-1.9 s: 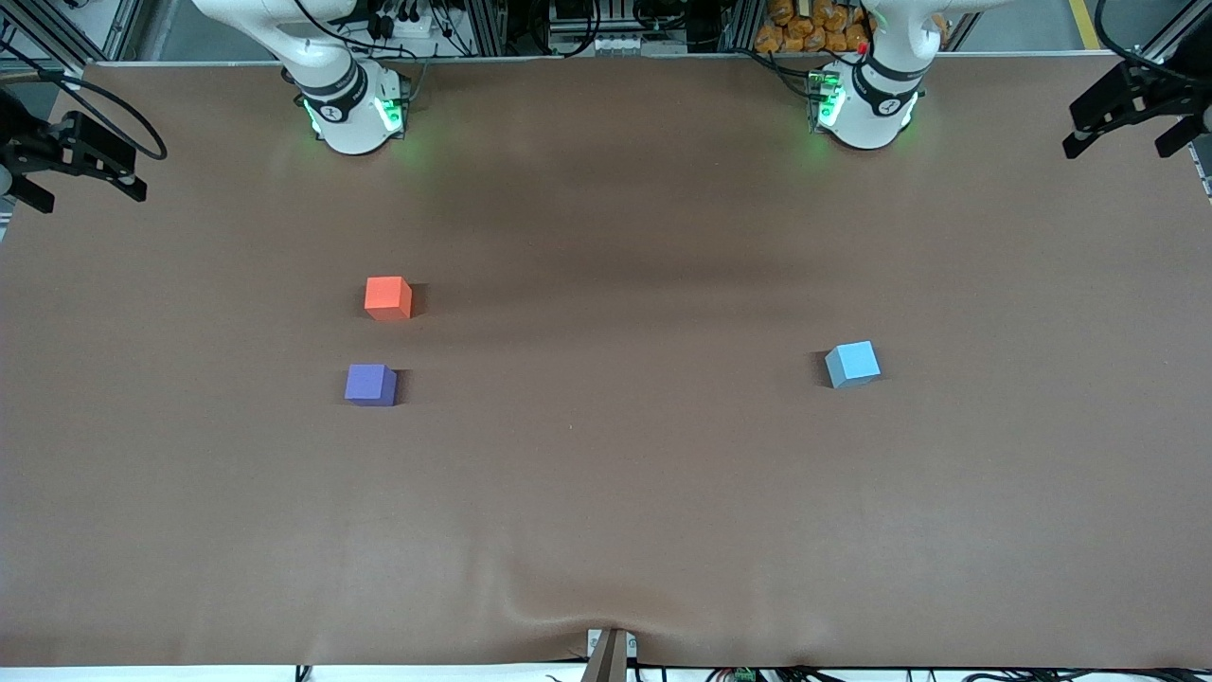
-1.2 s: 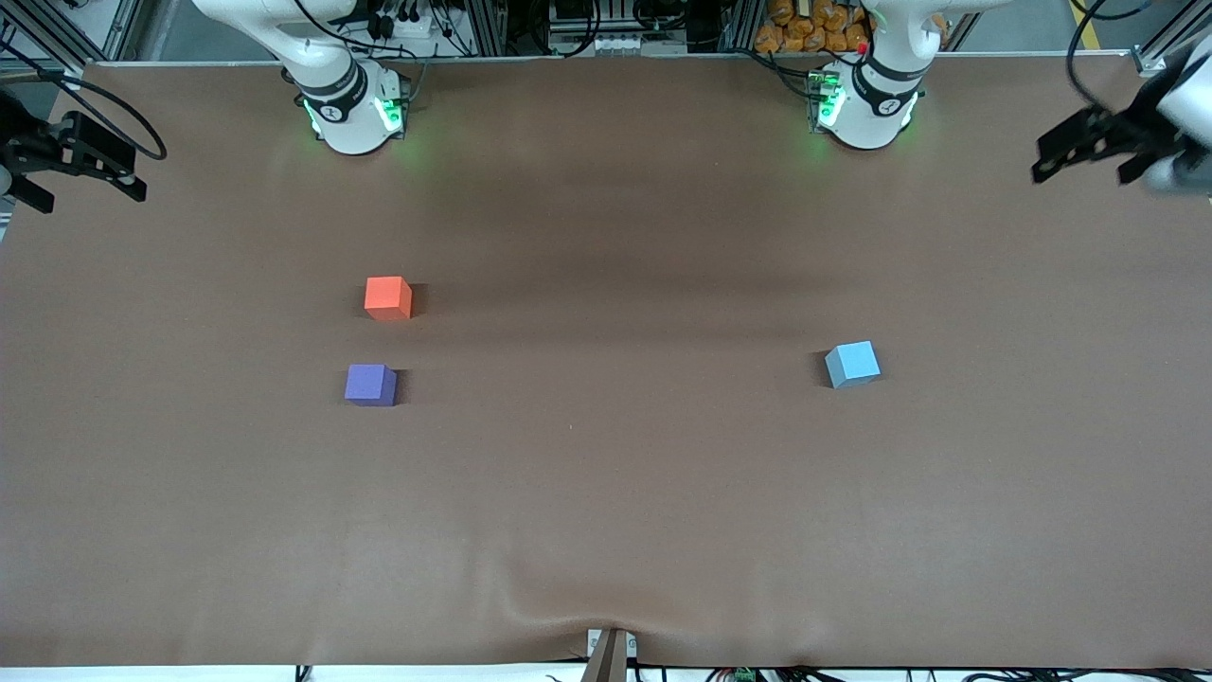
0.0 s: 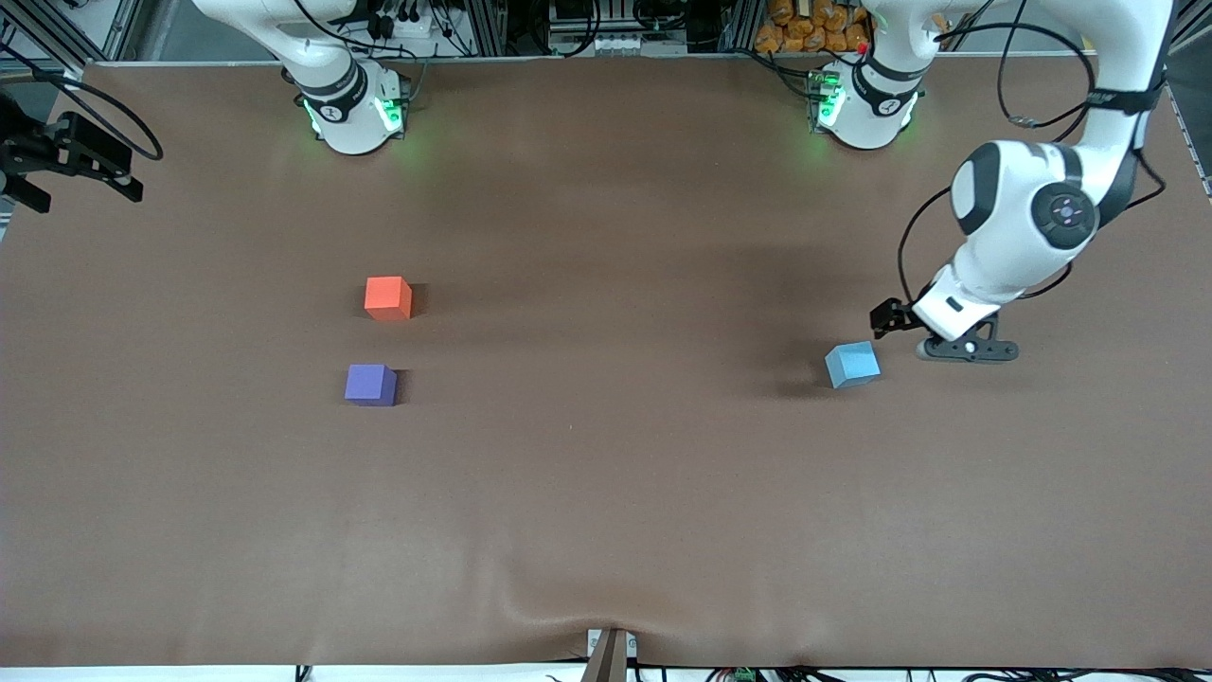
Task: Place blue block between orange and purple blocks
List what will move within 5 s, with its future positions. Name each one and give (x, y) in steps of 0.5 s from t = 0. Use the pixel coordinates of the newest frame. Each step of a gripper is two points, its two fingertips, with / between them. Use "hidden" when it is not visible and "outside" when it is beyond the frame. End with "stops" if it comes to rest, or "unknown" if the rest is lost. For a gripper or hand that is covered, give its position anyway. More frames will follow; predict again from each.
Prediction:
light blue block: (852, 364) (852, 364) (852, 364) (851, 364) (830, 369) (702, 346) (629, 339) (555, 332) (525, 330) stops
robot's left gripper: (879, 335)/(933, 337) (838, 349)/(887, 347) (832, 350)/(880, 349) (833, 351)/(870, 349) (820, 354)/(846, 355) (685, 317)/(710, 328) (564, 289)/(583, 307) (527, 298)/(542, 317) (506, 291)/(539, 327) (619, 309)/(674, 340) (862, 334)/(942, 339)
robot's right gripper: (52, 205)/(137, 194) (53, 205)/(139, 194) (53, 205)/(139, 194) (51, 205)/(137, 194) (51, 205)/(136, 194) (51, 205)/(137, 194) (52, 205)/(137, 194) (62, 210)/(147, 199) (102, 236)/(182, 223) (166, 266)/(241, 249) (324, 270)/(391, 280)

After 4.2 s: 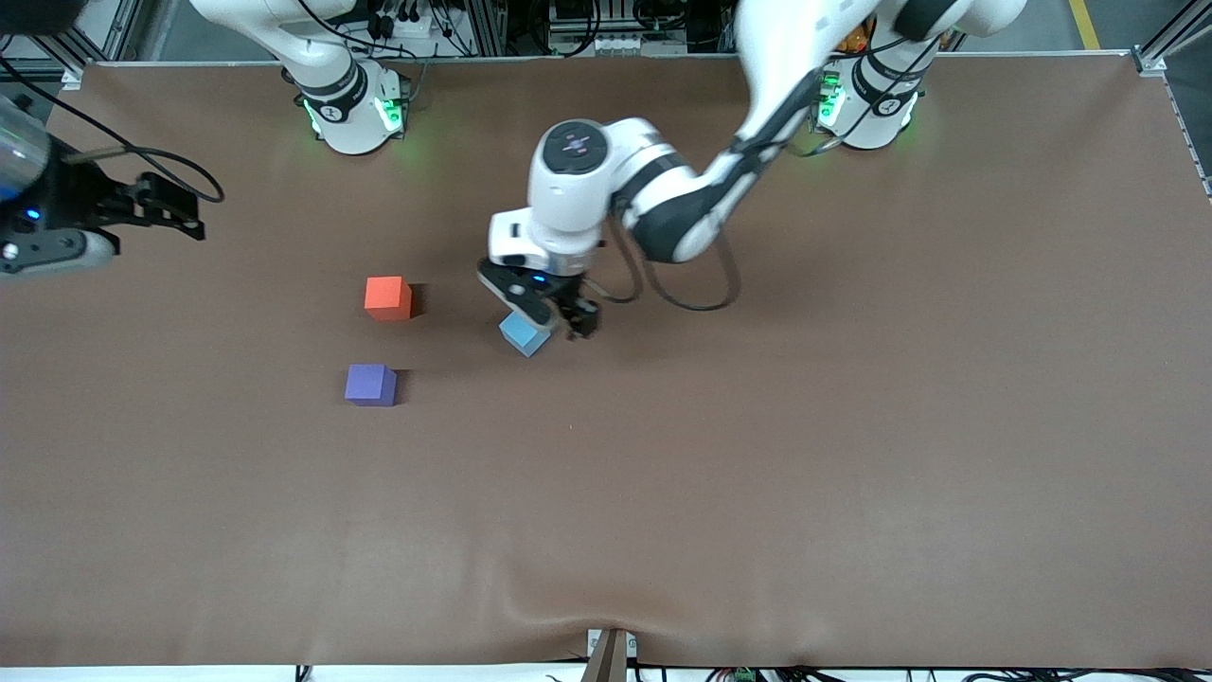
light blue block: (525, 330) (525, 330) (525, 330) (525, 330) (525, 330) (525, 330) (525, 330) (489, 331) (437, 335) (385, 340) (379, 340)
robot's left gripper: (530, 298)/(570, 333) (732, 323)/(802, 341) (952, 304)/(1037, 299) (990, 261)/(1070, 251) (995, 267)/(1074, 256) (1033, 276)/(1109, 260) (1044, 288)/(1120, 273) (1048, 295)/(1124, 279) (1089, 288)/(1169, 274) (1090, 281)/(1170, 268) (1080, 295)/(1157, 283)
robot's right gripper: (121, 246)/(199, 232) (235, 277)/(306, 270) (392, 270)/(452, 288) (494, 287)/(538, 314) (503, 292)/(544, 321) (508, 305)/(546, 333) (518, 316)/(541, 333) (486, 308)/(512, 320) (369, 333)/(400, 332) (353, 335)/(382, 332) (357, 330)/(385, 328)

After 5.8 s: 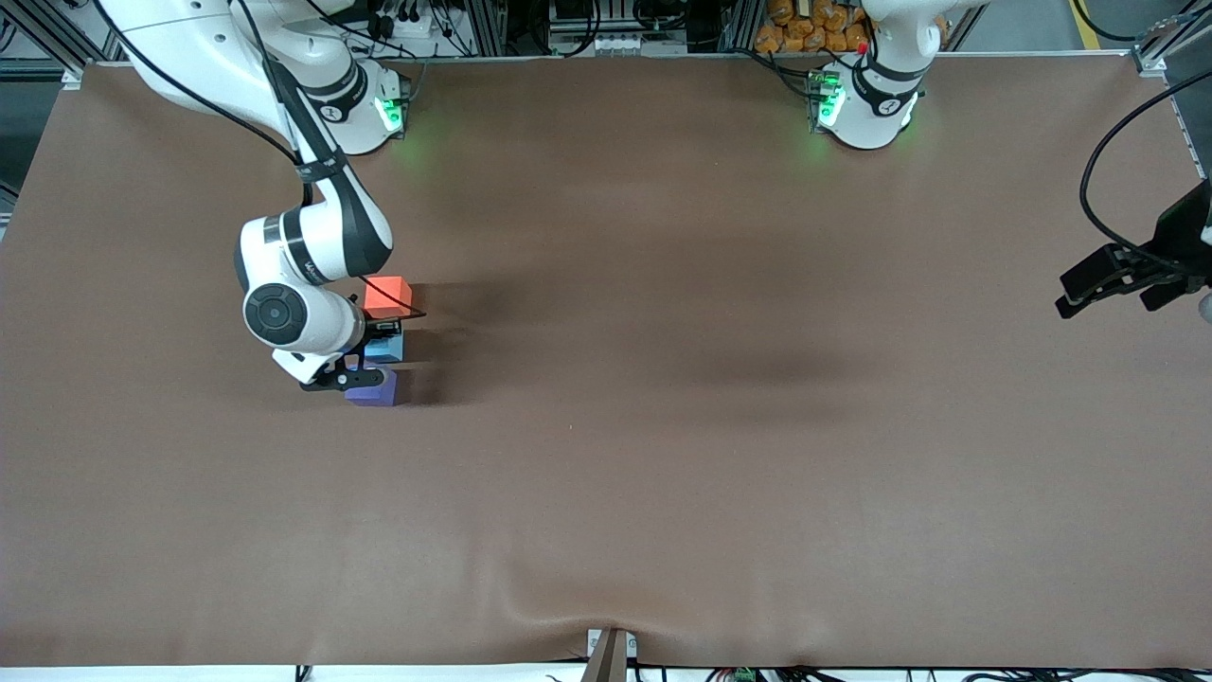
robot's left gripper: (1064, 313)/(1142, 305) (1081, 302)/(1159, 293) (1088, 300)/(1166, 289) (1092, 293)/(1171, 281) (1119, 266)/(1207, 251) (1083, 250)/(1167, 240) (1066, 203)/(1152, 194) (1070, 175)/(1157, 166) (1043, 183)/(1128, 178) (1037, 191)/(1123, 186) (1038, 198)/(1123, 195)
robot's right gripper: (360, 334)/(387, 331) (355, 334)/(382, 332) (357, 334)/(384, 333) (352, 332)/(390, 331) (337, 334)/(390, 335) (277, 352)/(343, 353) (149, 304)/(225, 297) (89, 214)/(171, 211) (93, 214)/(176, 210) (80, 214)/(163, 209) (82, 214)/(165, 208)

